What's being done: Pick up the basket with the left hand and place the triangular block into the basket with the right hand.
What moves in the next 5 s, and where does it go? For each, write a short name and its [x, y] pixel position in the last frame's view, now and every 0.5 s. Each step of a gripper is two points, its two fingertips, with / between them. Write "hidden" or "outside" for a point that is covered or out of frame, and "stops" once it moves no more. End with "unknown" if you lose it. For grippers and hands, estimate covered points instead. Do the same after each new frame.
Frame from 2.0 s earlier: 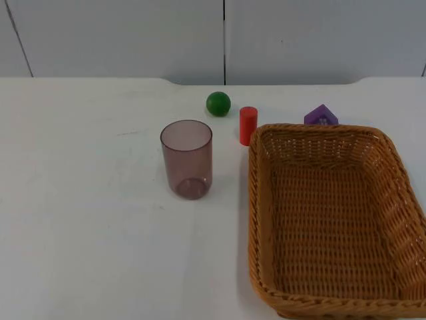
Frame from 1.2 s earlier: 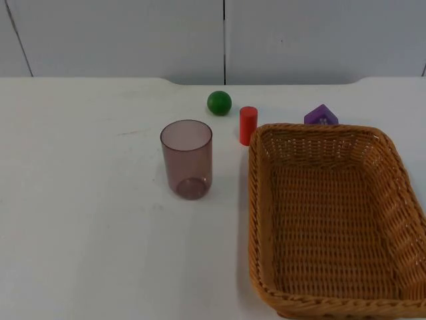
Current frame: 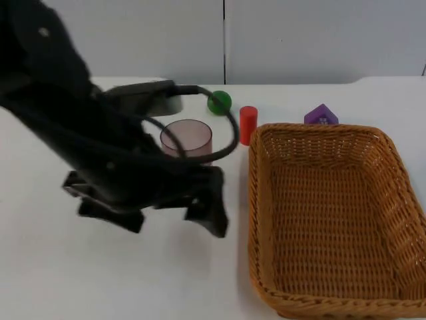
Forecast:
brown wicker basket: [336, 219] [336, 219] [332, 220] [328, 222] [272, 173] [202, 112] [136, 129] [110, 157] [111, 157] [111, 155] [112, 153]
robot's left gripper: [153, 229]/[219, 231] [217, 223]/[283, 218] [225, 248]/[288, 241] [260, 250]/[268, 248] [289, 194]/[299, 192] [156, 106]/[166, 103] [29, 185]/[38, 181] [24, 182]/[33, 178] [24, 182]/[33, 178] stops
robot's right gripper: outside outside outside outside outside outside outside outside outside [380, 83]/[419, 66] [324, 117]/[344, 90]

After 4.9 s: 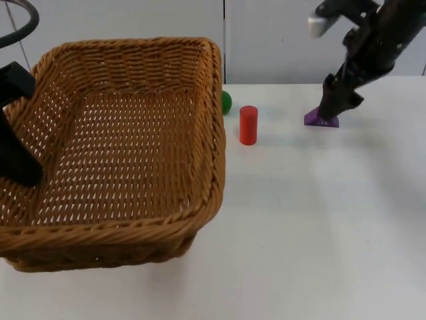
brown wicker basket: [112, 152] [114, 156] [116, 160] [117, 162] [114, 156] [111, 151] [110, 151] [110, 151] [110, 152] [95, 149] [59, 143]
purple triangular block: [322, 117] [321, 117] [321, 117] [325, 108] [348, 60] [371, 11] [316, 18] [261, 24] [196, 95] [140, 136] [98, 131]
robot's left gripper: [27, 181]/[36, 177] [28, 186]/[37, 181] [29, 187]/[38, 183] [29, 191]/[38, 186] [28, 184]/[37, 179] [26, 179]/[35, 175] [26, 178]/[35, 174] [26, 178]/[35, 174] [26, 179]/[35, 175] [26, 179]/[35, 175] outside
robot's right gripper: [326, 113]/[348, 87] [320, 131]/[337, 103] [317, 132]/[332, 105] [322, 126]/[328, 114] [355, 39]/[371, 33] [369, 17]/[389, 10] [414, 39]/outside [256, 25]/[276, 12] [149, 85]/[170, 69] [135, 81]/[172, 54] outside

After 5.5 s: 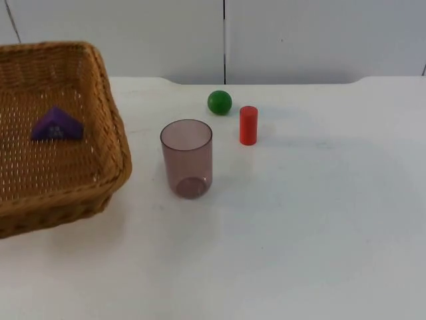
brown wicker basket: [23, 137] [26, 174] [28, 197] stops
purple triangular block: [57, 126] [59, 160] [60, 181] stops

